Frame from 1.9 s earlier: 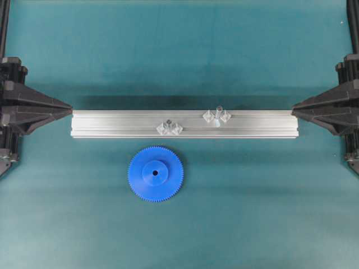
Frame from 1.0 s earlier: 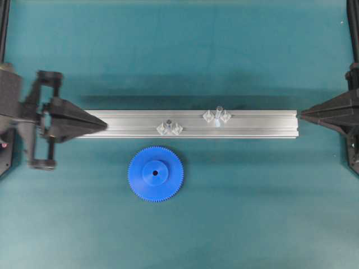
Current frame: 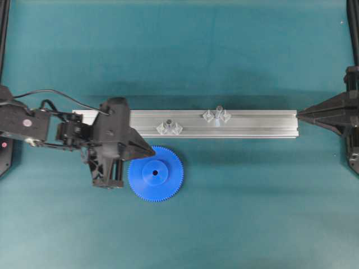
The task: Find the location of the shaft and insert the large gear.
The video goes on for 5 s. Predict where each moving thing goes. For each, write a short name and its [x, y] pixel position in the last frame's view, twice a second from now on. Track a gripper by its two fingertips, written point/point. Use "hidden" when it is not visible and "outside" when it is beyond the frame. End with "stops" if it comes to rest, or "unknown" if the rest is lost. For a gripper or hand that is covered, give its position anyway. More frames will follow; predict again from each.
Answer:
robot's left gripper: [151, 155]/[151, 157] [158, 163]/[157, 165] [161, 168]/[160, 170] [158, 169]/[157, 171] [159, 173]/[159, 175] [156, 172]/[156, 174] [159, 173]/[159, 175] [163, 160]/[160, 188] [162, 157]/[159, 193] stops

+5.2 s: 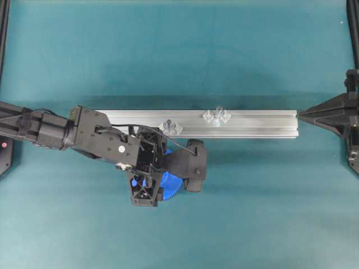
large blue gear: [155, 174] [155, 174] [155, 174] [158, 172] [167, 166] [175, 161] [188, 144] [197, 125] [204, 114] [221, 101] [221, 100]
robot's left gripper: [161, 157]/[158, 192] [160, 157]/[157, 192] [160, 161]/[158, 188] [162, 161]/[159, 188] [167, 159]/[164, 187] [179, 146]/[176, 176] [192, 126]/[188, 158] [202, 106]/[197, 138] [211, 93]/[203, 125] [227, 84]/[218, 115] [229, 86]/[221, 115]

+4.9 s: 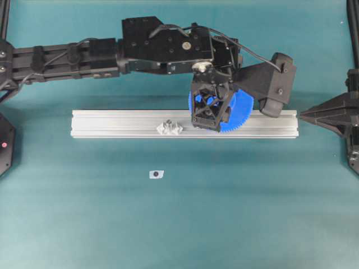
large blue gear: [221, 100] [221, 101] [222, 105] [222, 107] [221, 105] [221, 100] [222, 107] stops
robot's left gripper: [229, 86]/[221, 116] [230, 89]/[223, 117] [231, 93]/[225, 122] [231, 96]/[224, 123] [229, 89]/[223, 117] [227, 84]/[221, 112] [228, 101]/[223, 129] [221, 98]/[216, 126] [221, 92]/[216, 120] [226, 91]/[221, 119] [225, 91]/[221, 119]

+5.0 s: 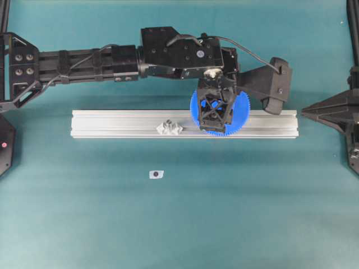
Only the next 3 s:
robot's left gripper: [225, 91]/[221, 119] [225, 89]/[220, 122] [228, 89]/[223, 123] [232, 82]/[227, 117] [232, 83]/[227, 118] [232, 86]/[228, 122] [233, 80]/[230, 118]

